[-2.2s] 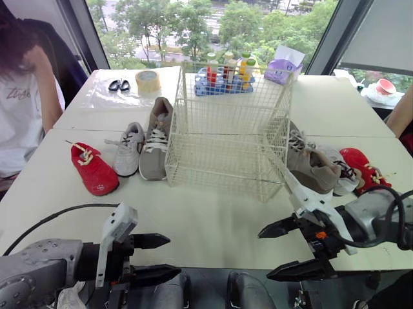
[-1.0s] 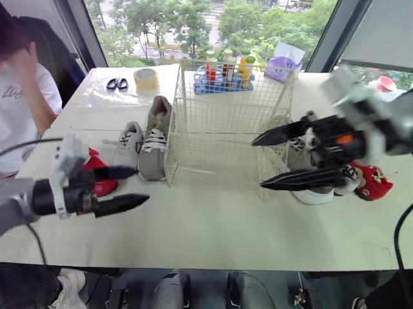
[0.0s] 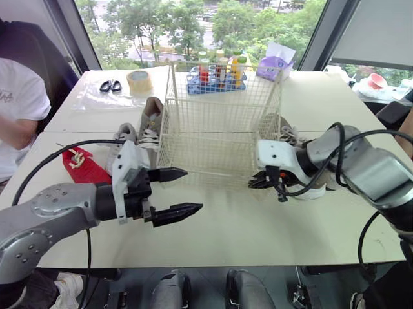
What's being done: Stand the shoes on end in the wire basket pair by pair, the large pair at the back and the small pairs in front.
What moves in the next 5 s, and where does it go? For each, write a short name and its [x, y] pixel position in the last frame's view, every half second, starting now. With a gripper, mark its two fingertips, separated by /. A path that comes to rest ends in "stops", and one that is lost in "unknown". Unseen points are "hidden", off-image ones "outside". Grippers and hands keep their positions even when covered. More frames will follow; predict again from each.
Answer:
white wire basket: [221, 127] [217, 121] stops
large grey sneaker: [296, 159] [293, 159] [294, 160] [294, 160] [295, 160] [312, 120] [337, 53] [279, 33] [208, 25] [169, 17] [130, 9]
left gripper: [188, 173]/[203, 205] [187, 173]/[201, 204] [191, 173]/[206, 197] [205, 188]/[226, 208] [212, 201]/[235, 222] [200, 190]/[217, 206] [181, 171]/[188, 177] [137, 87]/[143, 98] [98, 7]/[104, 25] [97, 5]/[102, 18] [95, 3]/[101, 12]
right gripper: [250, 176]/[248, 186] [249, 169]/[246, 173] [278, 116]/[264, 136] [332, 118]/[303, 133] [331, 154]/[305, 161] [335, 119]/[319, 126] [367, 44]/[361, 51] [324, 20]/[317, 26] [277, 13]/[268, 19] [292, 20]/[284, 24] [306, 26]/[300, 30]

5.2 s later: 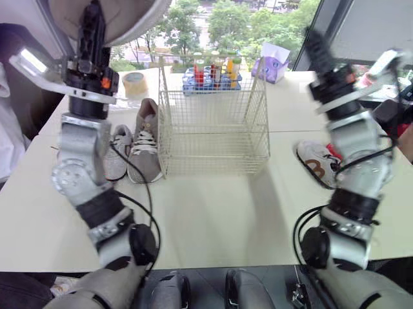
large grey sneaker: [115, 5] [174, 16] [216, 31] [238, 19] [259, 8] [250, 42] [248, 63] [245, 74] [252, 77] [257, 77] [257, 77]
large grey sneaker: [147, 142] [147, 142] [147, 142] [147, 142] [147, 142] [147, 142] [147, 142] [147, 142] [148, 141] [152, 140] [144, 126]
left gripper: [95, 2]/[100, 10] [144, 39]/[148, 46] [172, 62]/[175, 71] [161, 89]/[176, 99] [151, 115]/[177, 127] [145, 124]/[172, 134] [146, 126]/[174, 134] [147, 121]/[174, 130] [127, 105]/[152, 112] [147, 110]/[149, 115] [146, 107]/[148, 112]
right gripper: [312, 29]/[307, 32] [236, 1]/[234, 12] [242, 0]/[239, 6] [268, 0]/[265, 3] [294, 0]/[290, 0] [257, 41]/[250, 46] [257, 52]/[247, 62] [290, 21]/[274, 46] [293, 39]/[283, 73] [233, 140]/[228, 177] [238, 125]/[224, 160]

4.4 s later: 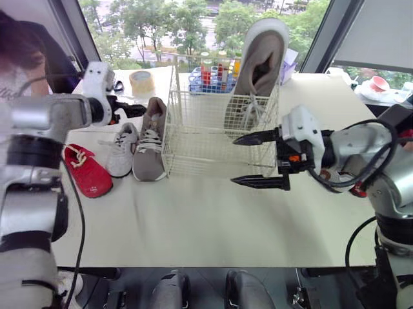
large grey sneaker: [152, 140] [152, 140] [115, 69] [145, 19] [217, 22] [206, 49] [202, 71] [201, 74] stops
small white sneaker: [332, 168] [332, 168] [332, 168] [332, 168] [332, 168] [332, 168] [332, 168] [330, 168] [328, 168] [328, 168] [322, 157]
left gripper: [145, 108]/[146, 112] [157, 122]/[158, 127] [102, 48]/[110, 52] [70, 3]/[81, 8] outside [193, 21]/[204, 31] [174, 44]/[206, 62] [186, 102]/[209, 118] [197, 160]/[212, 173] [203, 167]/[219, 182] [184, 160]/[198, 175]
right gripper: [233, 142]/[230, 180] [234, 129]/[220, 165] [255, 109]/[238, 142] [286, 88]/[265, 117] [319, 75]/[292, 98] [321, 77]/[294, 98] [319, 86]/[290, 103] [352, 129]/[319, 139] [385, 172]/[348, 175] [348, 167]/[325, 175] [341, 155]/[327, 161]

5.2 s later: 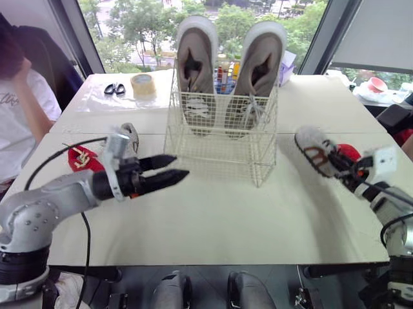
small white sneaker: [320, 152] hidden [229, 13] [210, 33] [155, 3] [186, 9] [213, 32] [217, 40] [229, 67] [241, 94] [250, 117]
left gripper: [177, 158]/[190, 172] [134, 3]/[137, 28] [165, 0]/[168, 9] [180, 23]/[179, 31] [134, 0]/[142, 0] [165, 5]/[169, 13] [189, 37]/[192, 46] [189, 46]/[193, 53] [176, 70]/[187, 74] [163, 95]/[181, 95] [151, 114]/[174, 112]
right gripper: [338, 151]/[328, 155] outside [257, 0]/[253, 8] [237, 23]/[232, 37] [323, 0]/[274, 12] [248, 0]/[245, 4] [266, 0]/[260, 0] [265, 5]/[258, 9] [260, 33]/[254, 45] [255, 60]/[249, 82] [257, 74]/[249, 104]

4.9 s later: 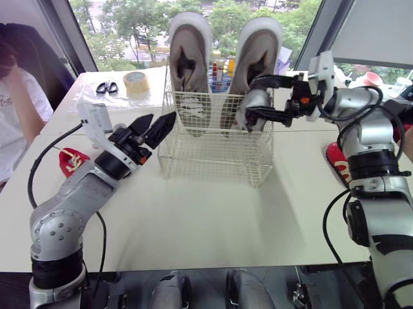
white wire basket: [218, 122] [219, 122] [223, 122] [223, 122] [223, 122] [223, 122] [224, 123] [229, 124] stops
large grey sneaker: [252, 77] [254, 77] [259, 75] [259, 75] [259, 75] [262, 75] [264, 75] [268, 76] stops
large grey sneaker: [192, 73] [193, 73] [197, 73] [197, 73] [198, 73] [201, 73] [203, 73] stops
small white sneaker: [251, 116] [250, 120] [254, 120] [254, 120] [255, 120] [257, 120] [259, 120] [262, 121] stops
small white sneaker: [121, 151] [122, 150] [123, 149] [122, 148] [128, 131] [176, 66] [211, 49] [213, 74] [214, 95] [213, 111] [210, 117]
small red shoe: [352, 168] [353, 169] [358, 171] [358, 171] [358, 171] [358, 171] [359, 171] [362, 174] stops
left gripper: [153, 115]/[176, 112] [137, 113]/[156, 113] [110, 114]/[112, 120] [127, 133]/[130, 138] [133, 120]/[137, 124] [173, 38]/[182, 39] [209, 30]/[222, 36] [203, 68]/[220, 78] [199, 87]/[223, 102] [185, 84]/[217, 106] [181, 102]/[212, 125]
right gripper: [252, 82]/[245, 111] [262, 71]/[256, 105] [225, 151]/[232, 192] [224, 146]/[227, 187] [233, 137]/[232, 176] [246, 108]/[245, 145] [261, 120]/[260, 148] [269, 136]/[264, 163] [269, 143]/[262, 169] [272, 141]/[264, 165] [295, 146]/[283, 165]

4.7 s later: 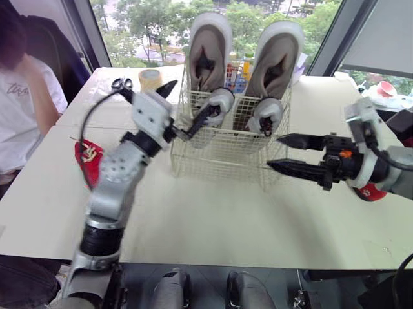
white wire basket: [231, 124] [228, 125] [226, 126] [223, 126] [220, 125] stops
large grey sneaker: [269, 76] [266, 77] [263, 78] [259, 79] [256, 77] stops
large grey sneaker: [208, 73] [204, 74] [201, 76] [197, 78] [193, 76] [192, 75] stops
small white sneaker: [263, 122] [260, 122] [257, 123] [254, 124] [251, 123] stops
small white sneaker: [212, 117] [209, 117] [206, 118] [203, 118] [200, 118] stops
small red shoe: [364, 176] [362, 174] [360, 173] [357, 171] [393, 65] hidden [223, 19] [201, 22] [158, 9] [203, 21] [215, 24]
left gripper: [177, 81]/[211, 105] [184, 115]/[212, 138] [191, 150]/[214, 171] [197, 184]/[215, 205] [159, 109]/[165, 114] [127, 0]/[134, 14] [157, 0]/[160, 10] [168, 0]/[167, 7] [138, 0]/[144, 1] [176, 19]/[180, 27] [188, 23]/[190, 32]
right gripper: [276, 139]/[267, 163] [307, 150]/[294, 167] [338, 161]/[322, 171] [369, 173]/[350, 174] [405, 80]/[396, 87] outside [257, 7]/[245, 28] [262, 14]/[253, 30] [295, 2]/[287, 5] [275, 0]/[268, 0] [269, 0]/[263, 0]

